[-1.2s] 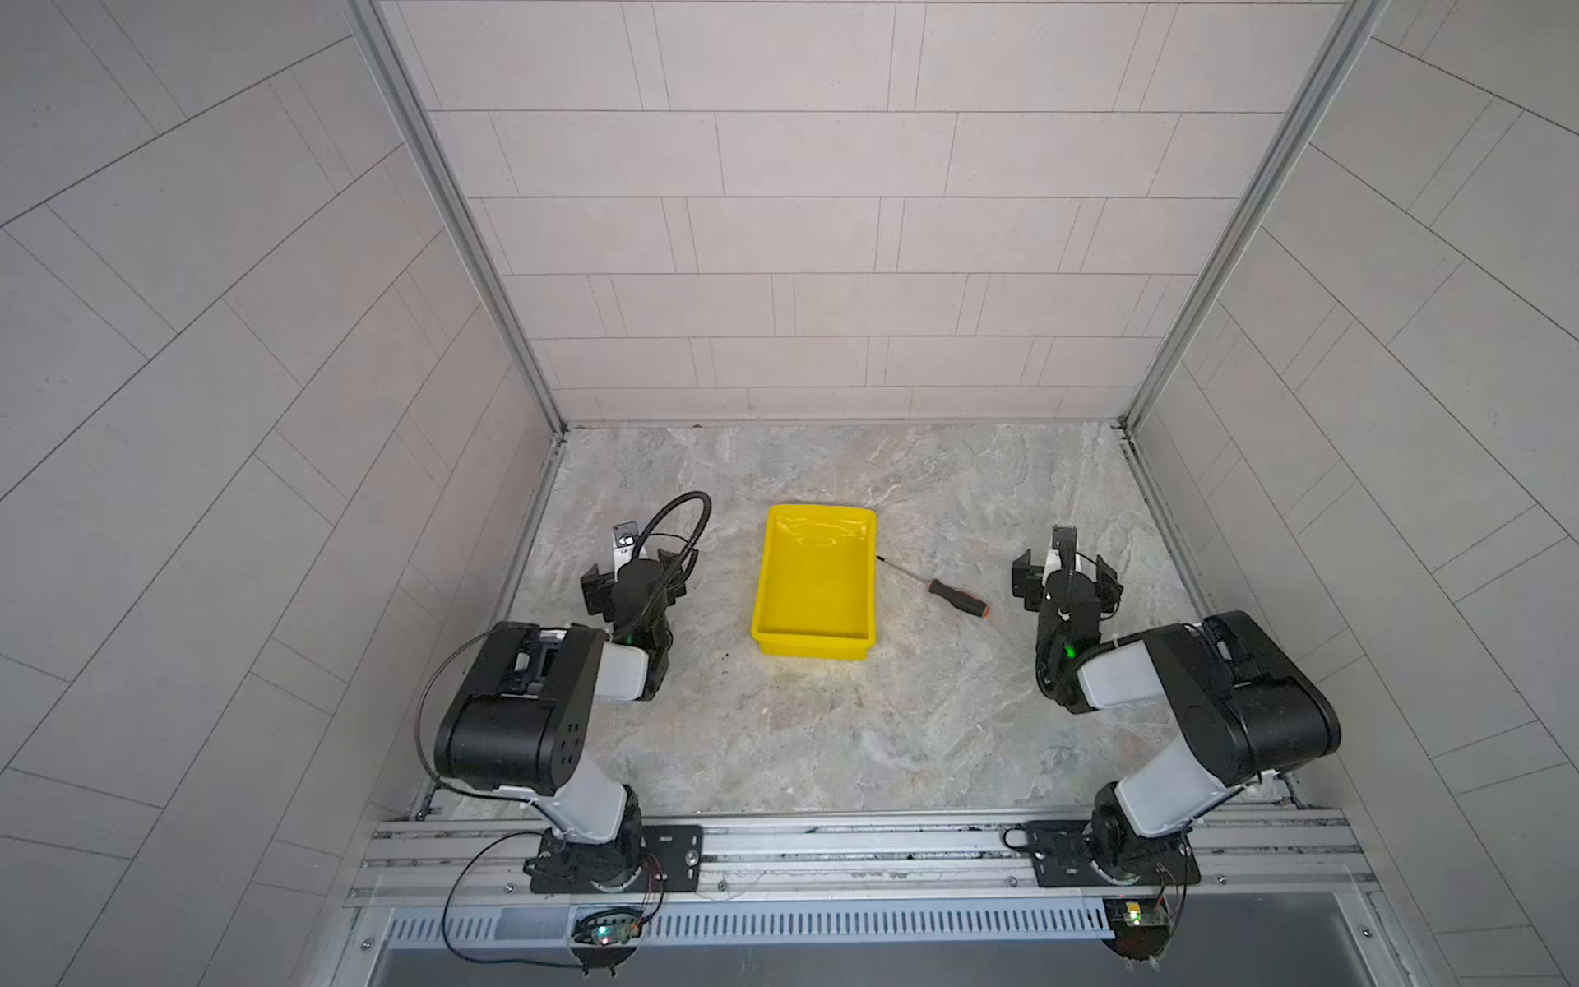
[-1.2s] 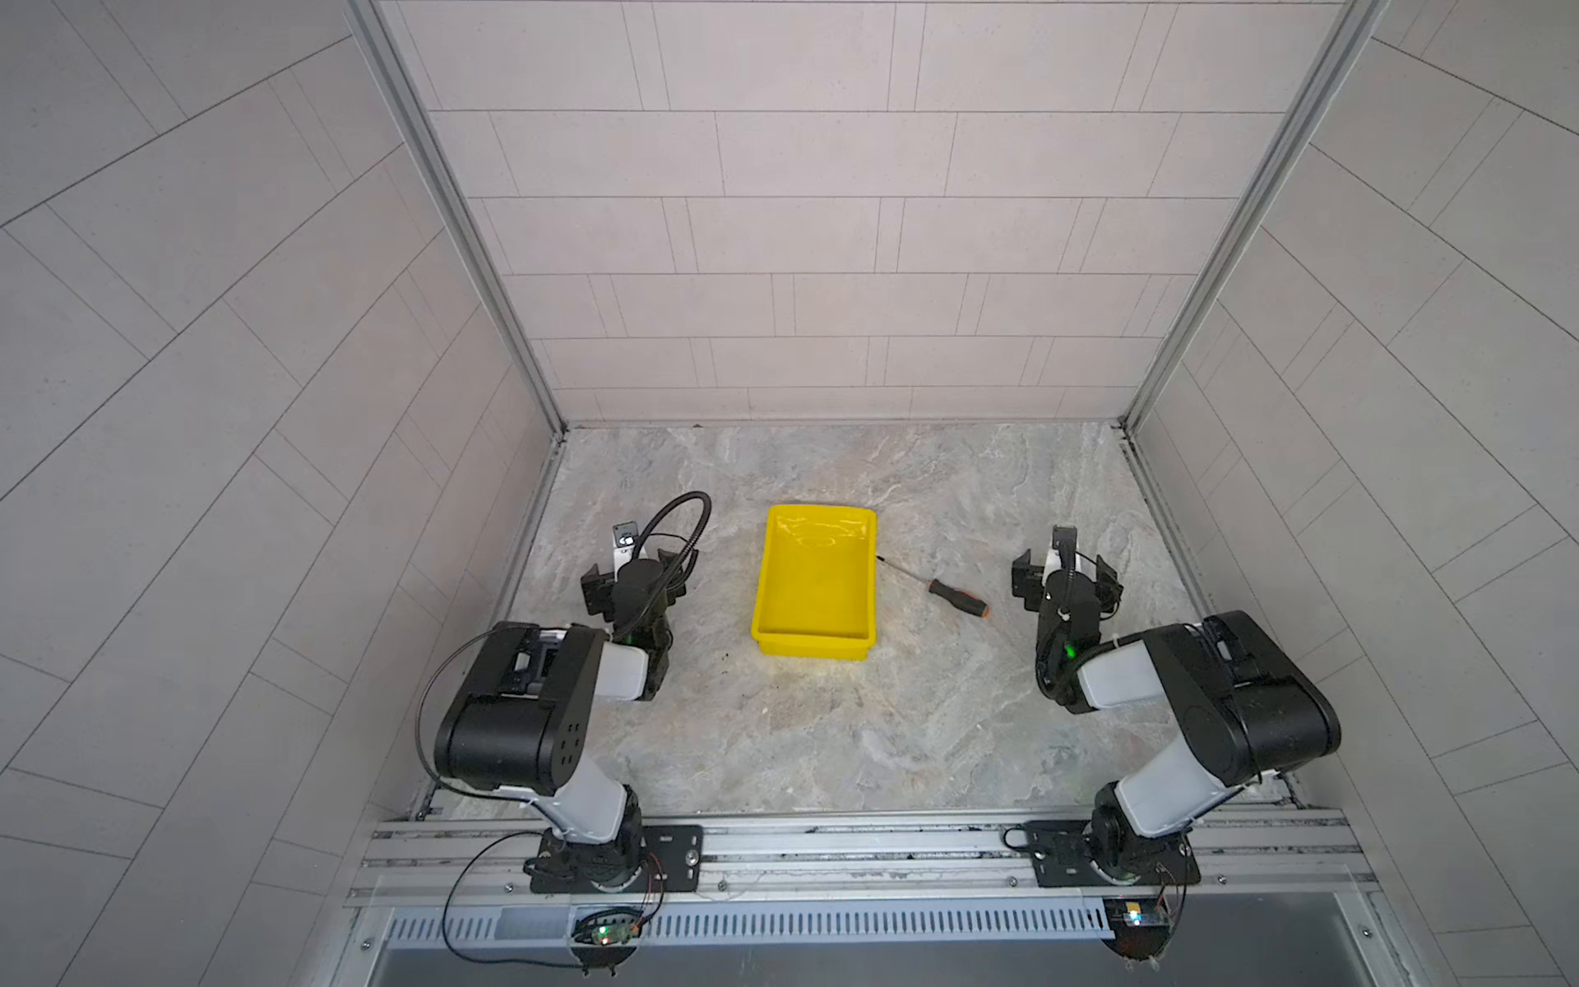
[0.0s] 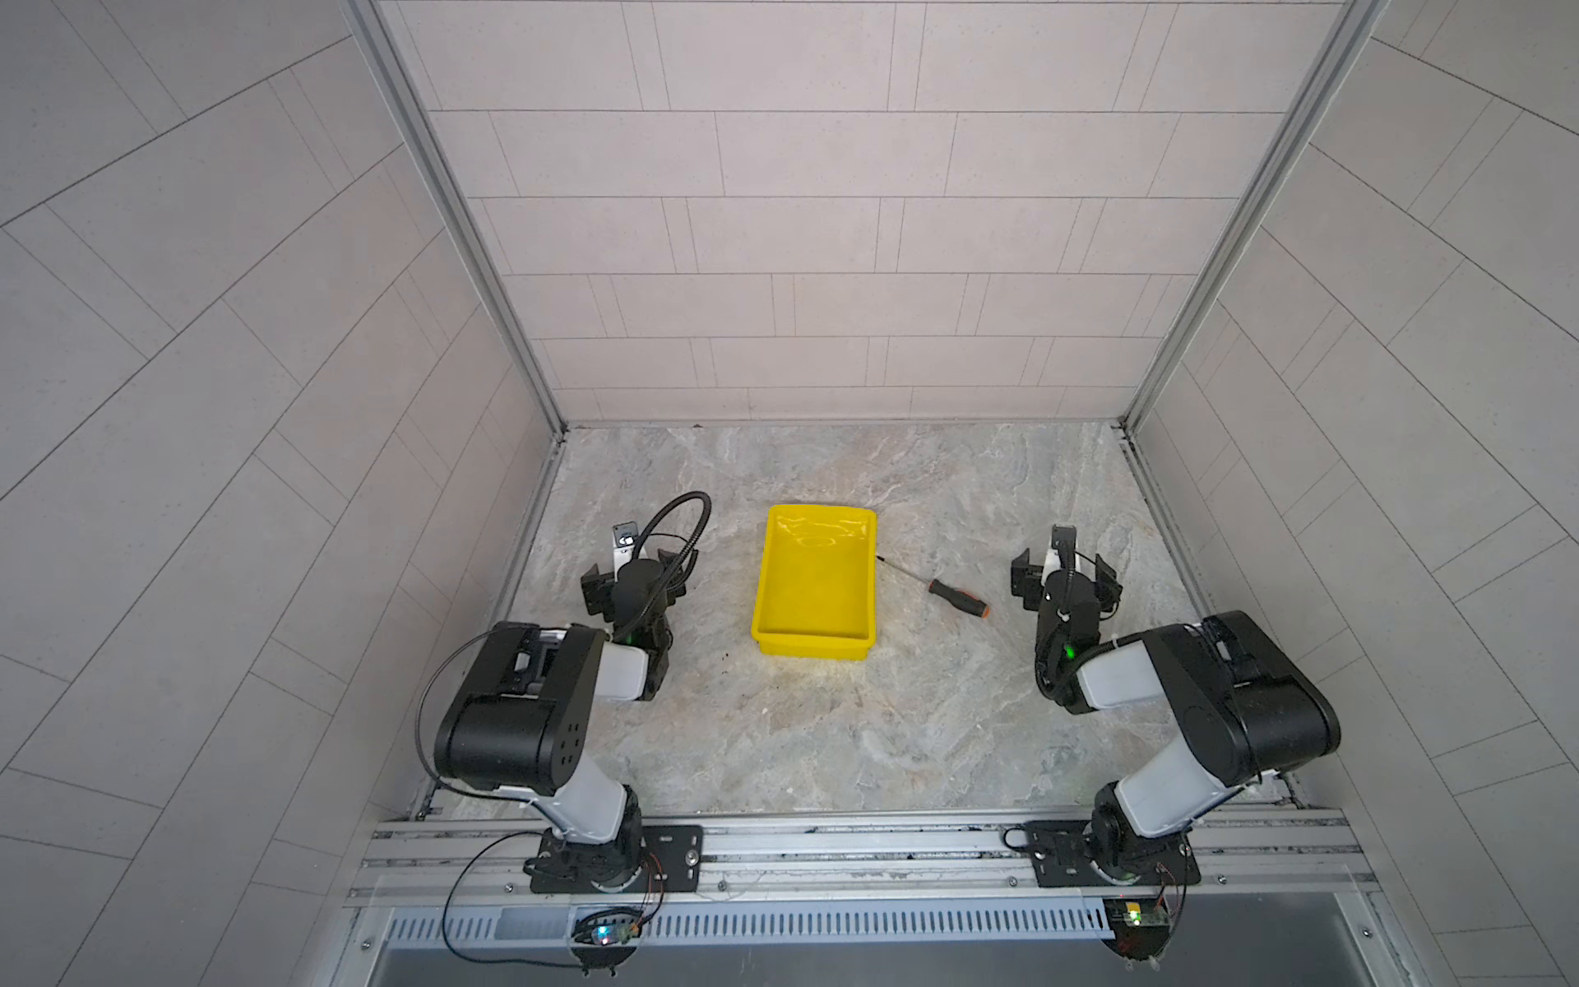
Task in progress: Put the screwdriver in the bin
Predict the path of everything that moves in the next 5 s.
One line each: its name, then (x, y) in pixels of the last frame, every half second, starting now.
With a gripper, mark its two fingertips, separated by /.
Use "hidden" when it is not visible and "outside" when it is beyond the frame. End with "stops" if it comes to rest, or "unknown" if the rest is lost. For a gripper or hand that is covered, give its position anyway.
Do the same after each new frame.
screwdriver with black and orange handle: (940, 587) (940, 587) (940, 587) (940, 587) (940, 587) (940, 587) (942, 583) (946, 580) (944, 580) (876, 576) (813, 584)
left gripper: (595, 565)/(666, 550) (593, 535)/(674, 523) (692, 587)/(709, 558) (694, 616)/(696, 588) (656, 628)/(666, 608) (654, 642)/(666, 617) (650, 649)/(664, 626) (646, 659)/(661, 637) stops
right gripper: (1026, 550)/(1100, 555) (989, 562)/(1063, 559) (937, 565)/(1009, 553) (942, 587)/(983, 564) (961, 612)/(966, 580) (938, 614)/(938, 580) (941, 613)/(945, 581) (943, 611)/(952, 585) (941, 609)/(957, 596) (874, 599)/(892, 589) (809, 595)/(829, 585)

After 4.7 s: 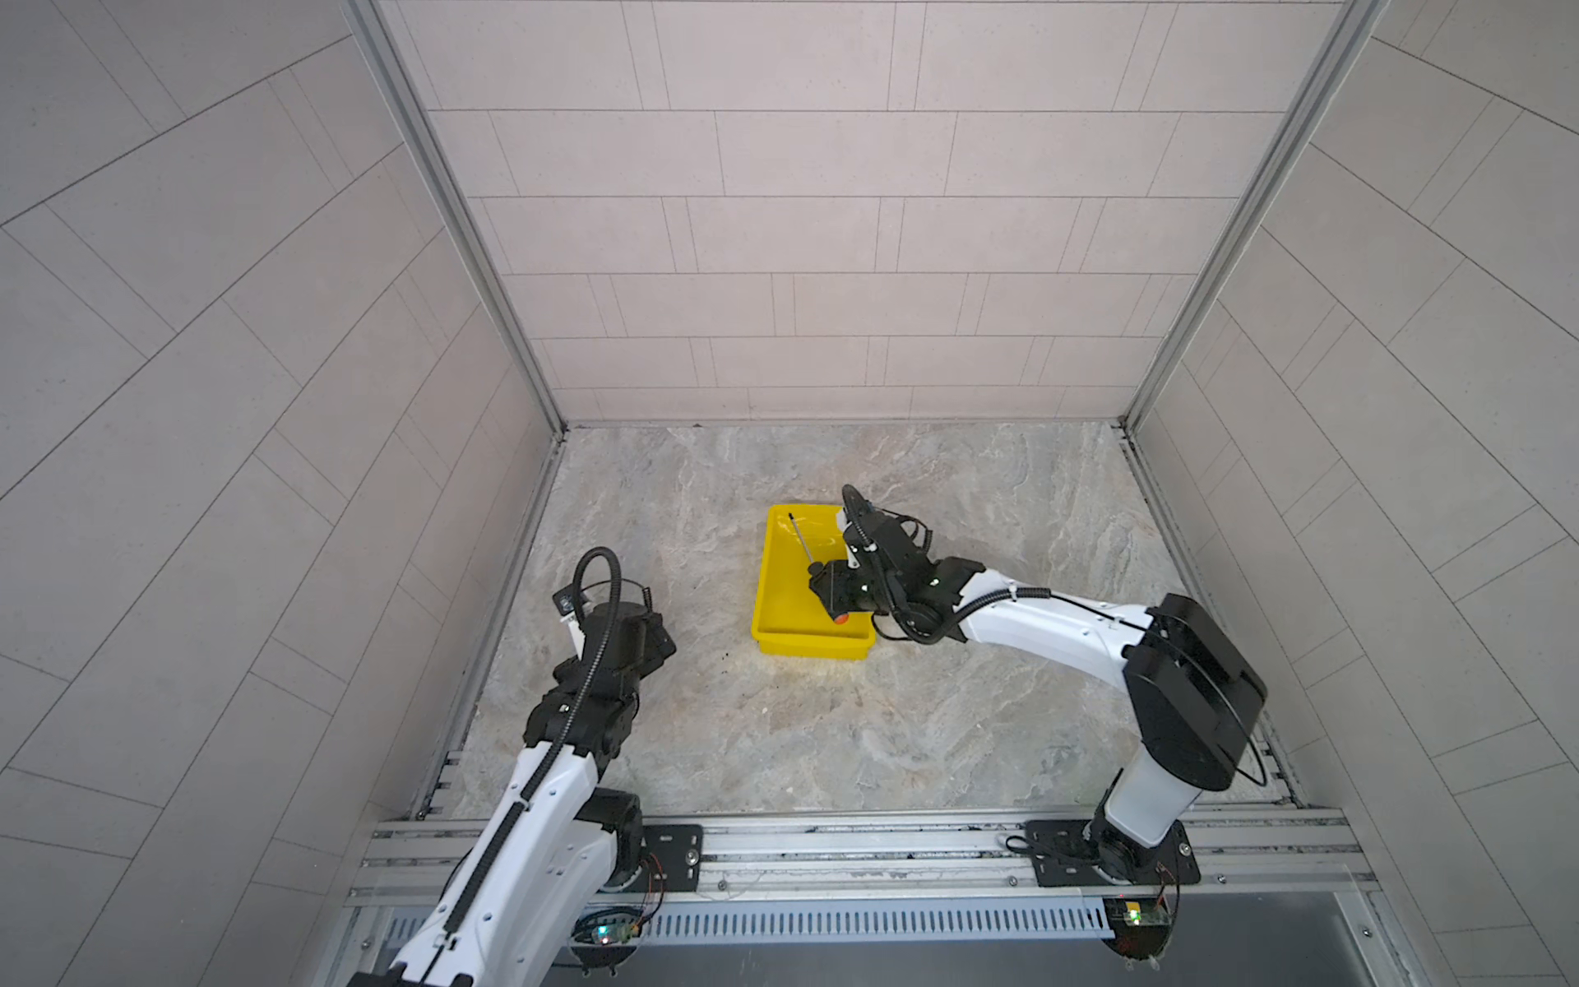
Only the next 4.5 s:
left gripper: (651, 664)/(669, 639) (651, 666)/(671, 642) (651, 666)/(671, 642) (655, 666)/(673, 642) (656, 666)/(674, 642) (656, 666)/(674, 642) (657, 663)/(675, 638) (648, 644)/(669, 619) (619, 608)/(670, 589) (600, 580)/(671, 565)
right gripper: (817, 590)/(834, 580) (802, 600)/(824, 590) (814, 587)/(839, 572) (937, 596)/(967, 578) (1002, 582)/(1055, 569) (1009, 570)/(1083, 560) (1037, 554)/(1109, 561) stops

